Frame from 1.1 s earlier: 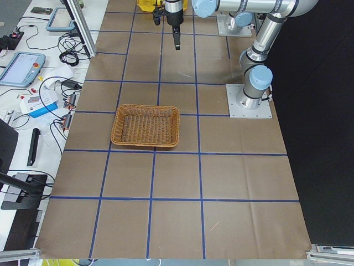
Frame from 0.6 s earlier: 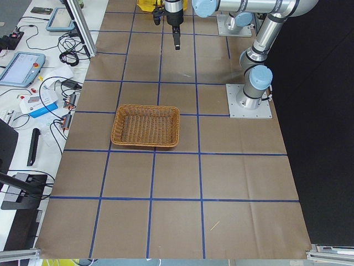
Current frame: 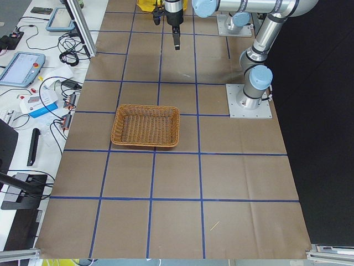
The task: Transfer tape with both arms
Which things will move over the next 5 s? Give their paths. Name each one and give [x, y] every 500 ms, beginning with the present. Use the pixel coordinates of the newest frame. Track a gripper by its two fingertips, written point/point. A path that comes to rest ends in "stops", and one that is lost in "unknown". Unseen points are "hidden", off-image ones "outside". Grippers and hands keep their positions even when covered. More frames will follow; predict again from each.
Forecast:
robot's left gripper: [178, 50]/[177, 39] [178, 50]/[177, 39] [177, 50]/[177, 39] [177, 50]/[177, 39] [176, 51]/[176, 39] [176, 51]/[175, 39] [175, 51]/[174, 39] [175, 51]/[174, 39] [175, 51]/[174, 39] [174, 52]/[174, 41] [175, 56]/[172, 45]
robot's right gripper: outside outside outside outside [165, 2]/outside [165, 1]/[164, 1] outside [164, 8]/[164, 7] [171, 40]/[171, 39] [173, 60]/[174, 58] [160, 39]/[163, 32]

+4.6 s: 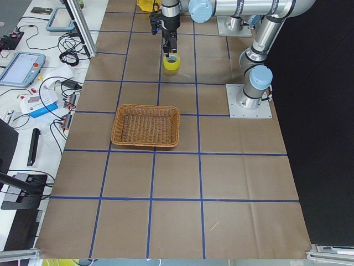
yellow tape roll: [171, 62] [171, 62] [171, 62] [171, 62] [165, 63] [154, 85] [149, 108] [145, 132] stops
robot's left gripper: [175, 53]/[174, 42] [173, 58]/[170, 46] [173, 65]/[169, 54] [174, 69]/[171, 62] [168, 69]/[167, 66] [154, 90]/[154, 87] [144, 126]/[145, 122] [146, 131]/[148, 124] [153, 83]/[154, 70] [164, 48]/[164, 36] [168, 47]/[168, 35]
robot's right gripper: [171, 58]/[173, 54] [157, 28]/[160, 21] [159, 2]/outside [162, 1]/outside [163, 1]/outside stops

